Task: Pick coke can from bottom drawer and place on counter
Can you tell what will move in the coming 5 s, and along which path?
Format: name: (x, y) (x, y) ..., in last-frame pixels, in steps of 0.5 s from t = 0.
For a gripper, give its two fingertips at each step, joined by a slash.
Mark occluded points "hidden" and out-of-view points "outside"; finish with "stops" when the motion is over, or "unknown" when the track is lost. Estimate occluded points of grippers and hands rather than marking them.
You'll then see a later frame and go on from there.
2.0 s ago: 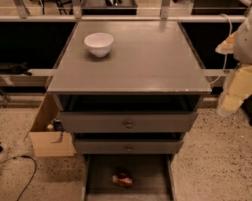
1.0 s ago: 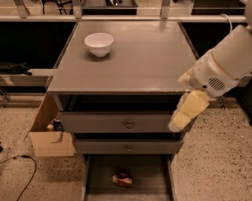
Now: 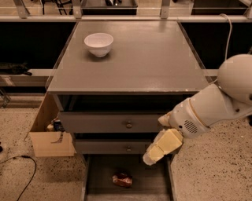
robot gripper with yellow fingers: (147, 161)/(159, 120) (159, 175)/(176, 144) (174, 191)/(190, 169) (170, 189)/(186, 168) (160, 184)/(177, 163) (158, 178)/(175, 158) (159, 176)/(176, 157) (157, 178)/(170, 159) (155, 181)/(165, 157) (150, 185)/(162, 164) (145, 189)/(160, 170)

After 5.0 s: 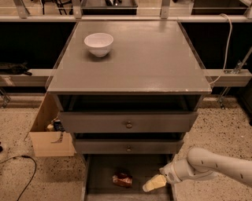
red coke can: (122, 180) (122, 180) (122, 180) (122, 180) (122, 180) (120, 180) (116, 181) stops
robot gripper with yellow fingers: (145, 189)/(160, 170) (142, 188)/(156, 170) (132, 186)/(146, 170) (119, 187)/(133, 171) (113, 188)/(126, 173) (111, 189)/(125, 174) (108, 192)/(122, 176) stops

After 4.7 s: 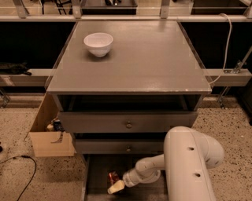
robot gripper with yellow fingers: (109, 192)/(122, 177) (110, 192)/(122, 177) (108, 193)/(120, 177) (105, 195)/(118, 177) (102, 196)/(115, 177) (103, 196)/(115, 178) (106, 193)/(115, 180) (108, 190)/(115, 182) (108, 190)/(115, 182) (110, 189)/(117, 182) (117, 188)/(124, 180)

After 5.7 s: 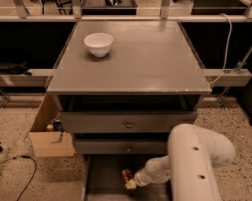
red coke can: (129, 179) (149, 180) (158, 181) (160, 182) (165, 183) (171, 183) (175, 186) (175, 187) (175, 178) (176, 163) (176, 149)
robot gripper with yellow fingers: (126, 186)/(133, 178) (146, 187)/(155, 178) (154, 188)/(163, 180) (156, 190)/(165, 181) (160, 192)/(171, 182) (166, 193)/(178, 182) (171, 199)/(183, 185) (170, 199)/(184, 183) (170, 192)/(185, 173) (171, 179)/(186, 158) (172, 165)/(188, 143)

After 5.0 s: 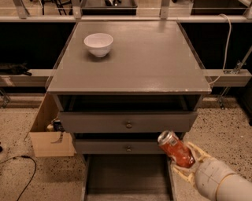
red coke can: (176, 149) (176, 145) (175, 126) (176, 105) (178, 95) (182, 80) (185, 58) (180, 43) (158, 41) (143, 39) (141, 40)
robot gripper with yellow fingers: (172, 165)/(188, 143) (171, 162)/(186, 139) (172, 143)/(186, 119) (173, 121)/(187, 97) (175, 112)/(189, 87) (179, 99)/(193, 71) (183, 78)/(197, 49) (179, 63)/(191, 34) (160, 59)/(169, 31) (147, 56)/(153, 29) (145, 57)/(151, 30)

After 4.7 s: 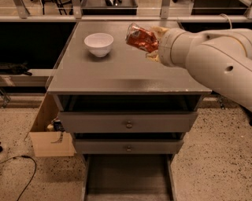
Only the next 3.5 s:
red coke can: (143, 38) (141, 41) (138, 43) (135, 45) (131, 47) (133, 52) stops
robot gripper with yellow fingers: (146, 56)/(152, 28) (145, 58)/(150, 31) (142, 59)/(147, 33) (138, 61)/(144, 36) (134, 63)/(140, 38) (136, 67)/(142, 43) stops

